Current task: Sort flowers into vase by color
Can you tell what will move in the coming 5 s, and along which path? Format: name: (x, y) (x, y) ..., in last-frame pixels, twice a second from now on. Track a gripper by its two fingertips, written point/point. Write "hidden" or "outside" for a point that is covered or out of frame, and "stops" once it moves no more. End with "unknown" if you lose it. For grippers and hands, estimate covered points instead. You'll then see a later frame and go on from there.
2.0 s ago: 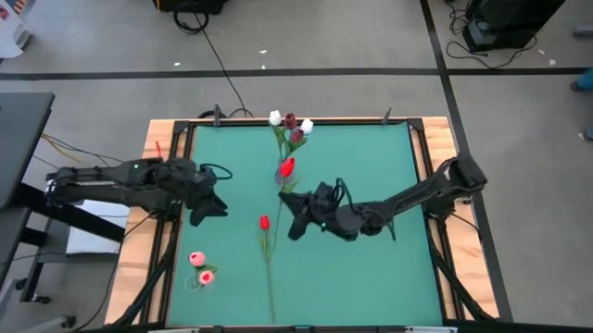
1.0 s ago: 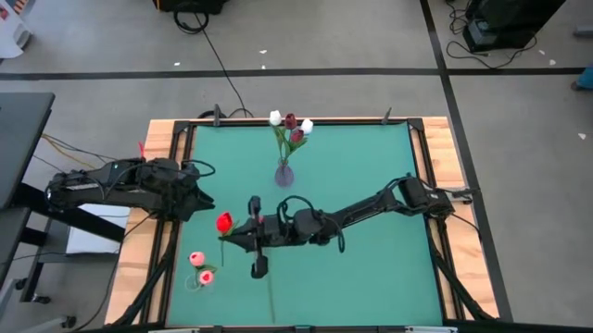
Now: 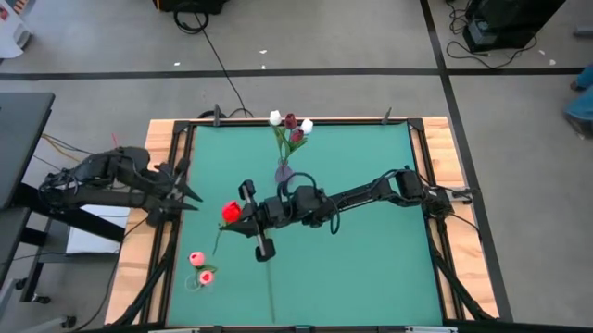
red tulip: (227, 220) (233, 225) (228, 198) (223, 188) (223, 181) (222, 179) (216, 177) (195, 164) (189, 154) (194, 149) (198, 144)
robot's left gripper: (202, 202)/(198, 210) (202, 199)/(199, 207) (207, 186)/(203, 194) (230, 190)/(223, 203) (216, 182)/(209, 196) (225, 189)/(217, 203) (221, 195)/(220, 196) (203, 175)/(203, 175) (201, 165)/(201, 165) (201, 157)/(201, 158) (205, 153)/(205, 154)
robot's right gripper: (220, 227)/(220, 226) (226, 232)/(226, 231) (220, 193)/(220, 192) (218, 187)/(218, 186) (217, 185)/(217, 184) (216, 183)/(216, 183) (215, 185)/(215, 180) (238, 197)/(235, 190) (295, 165)/(293, 158) (344, 157)/(341, 150) (378, 173)/(375, 165)

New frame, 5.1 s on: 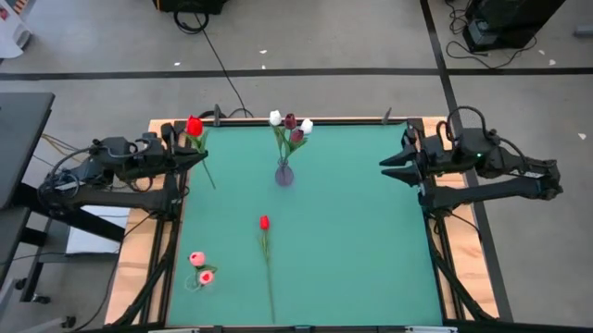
red tulip: (199, 142) (202, 145) (191, 168) (179, 186) (167, 203) (155, 220) (157, 247) (160, 272) (165, 288) (170, 304) (170, 305)
robot's left gripper: (208, 153)/(208, 154) (214, 150)/(214, 151) (204, 181)/(203, 181) (131, 223)/(130, 224) (153, 226)/(152, 227) (165, 233)/(164, 233) (164, 257)/(163, 258) (169, 277)/(168, 277) (182, 270)/(164, 280) (185, 251)/(163, 267) (198, 180)/(191, 200)

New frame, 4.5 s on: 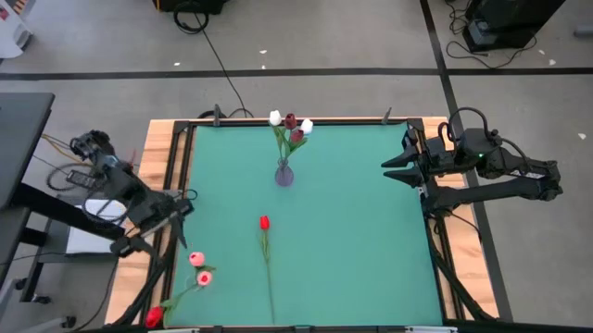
red tulip: (267, 254) (267, 254) (267, 254) (267, 254) (267, 254) (267, 254) (267, 254) (268, 254) (264, 249) (255, 221) (240, 198)
robot's left gripper: (185, 251)/(163, 267) (198, 180)/(191, 200) (196, 144)/(202, 160) (223, 157)/(233, 167) (256, 207)/(267, 211) (261, 242)/(272, 243) (263, 252)/(278, 251) (264, 257)/(272, 256) (266, 248)/(266, 248) (252, 222)/(252, 222) (242, 205)/(242, 205)
robot's right gripper: (383, 175)/(381, 167) (383, 175)/(381, 167) (383, 168)/(381, 160) (392, 146)/(388, 138) (376, 139)/(373, 132) (374, 137)/(373, 131) (373, 133)/(373, 127) (373, 135)/(372, 130) (378, 137)/(377, 131) stops

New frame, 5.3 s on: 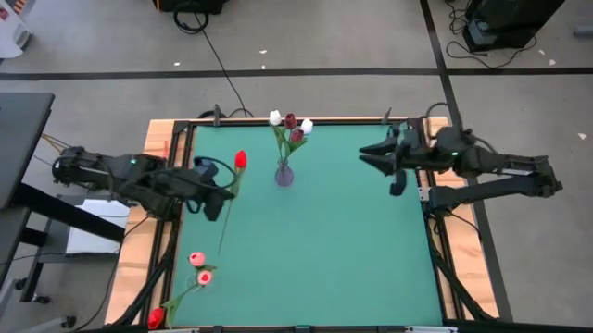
red tulip: (233, 186) (198, 179) (163, 215) (166, 231) (172, 242) (173, 247) (177, 256) (181, 262) stops
robot's left gripper: (233, 195)/(234, 195) (201, 192)/(201, 192) (169, 225)/(169, 225) (175, 240)/(175, 240) (176, 250)/(176, 250) (175, 254)/(174, 254) (185, 256)/(171, 264) (178, 220)/(164, 233) (182, 183)/(180, 187) (198, 193)/(198, 194) (213, 192)/(213, 192)
robot's right gripper: (360, 157)/(360, 151) (316, 168)/(317, 162) (319, 154)/(320, 150) (325, 148)/(327, 145) (333, 145)/(335, 141) (335, 141)/(336, 138) (335, 141)/(336, 138) (335, 139)/(336, 135) (333, 168)/(333, 166) (340, 181)/(340, 181) (350, 177)/(350, 177)

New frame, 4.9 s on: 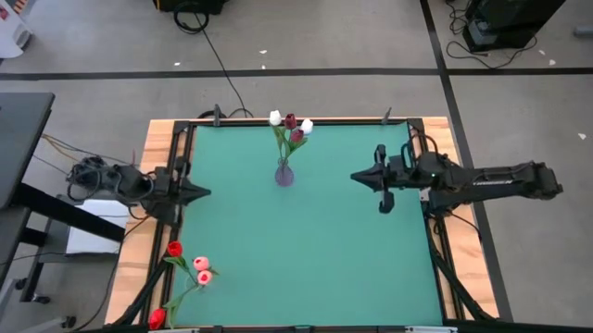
robot's left gripper: (210, 193)/(210, 193) (219, 191)/(219, 191) (225, 198)/(225, 198) (227, 193)/(227, 193) (228, 194)/(228, 194) (229, 196)/(229, 196) stops
robot's right gripper: (351, 177)/(351, 177) (355, 170)/(355, 169) (363, 168)/(363, 168) (367, 172)/(367, 172) (377, 176)/(377, 176) (372, 178)/(372, 178) stops

